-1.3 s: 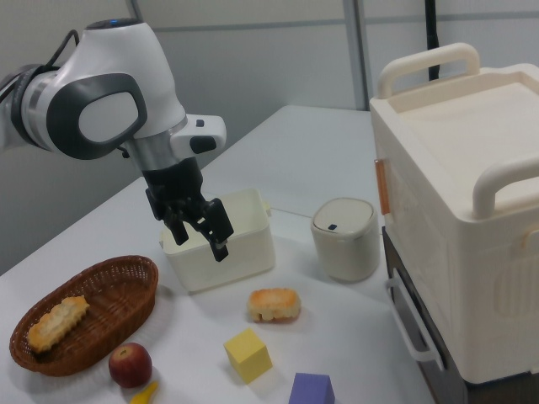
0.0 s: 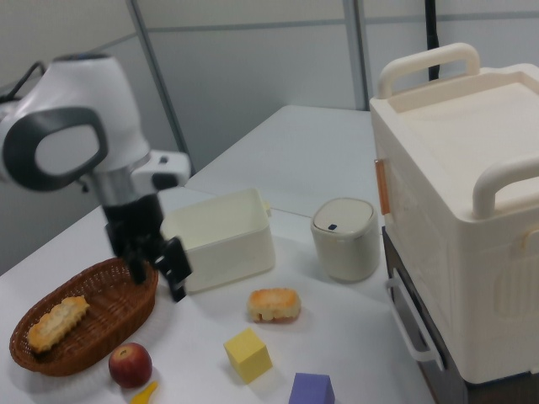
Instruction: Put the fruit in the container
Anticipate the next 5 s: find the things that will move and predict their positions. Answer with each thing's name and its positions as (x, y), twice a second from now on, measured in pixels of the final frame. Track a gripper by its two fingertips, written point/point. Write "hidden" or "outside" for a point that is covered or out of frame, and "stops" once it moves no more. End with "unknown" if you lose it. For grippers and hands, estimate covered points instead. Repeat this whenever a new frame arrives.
red apple: (131, 365) (131, 365) (131, 365) (131, 365) (131, 365) (131, 365) (131, 365) (131, 365) (132, 364) (146, 321) (161, 279)
gripper: (181, 297)/(145, 281) (154, 333)/(116, 321) (154, 336)/(116, 325) (154, 336)/(116, 325) (152, 334)/(110, 327) (145, 331)/(101, 333) (138, 341)/(93, 348) (147, 354)/(103, 363) (148, 359)/(111, 367) (160, 348)/(125, 354) (181, 295)/(146, 301)

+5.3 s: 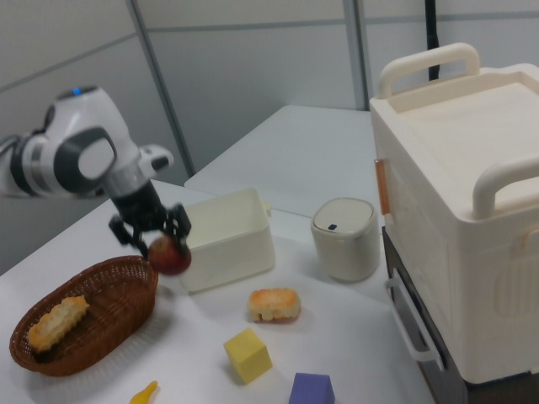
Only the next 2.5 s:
red apple: (169, 255) (193, 209) (218, 224) (234, 226) (225, 229) (216, 232)
gripper: (184, 250)/(152, 255) (206, 209)/(177, 213) (217, 215)/(183, 223) (224, 227)/(188, 233) (222, 234)/(183, 236) (219, 244)/(182, 233)

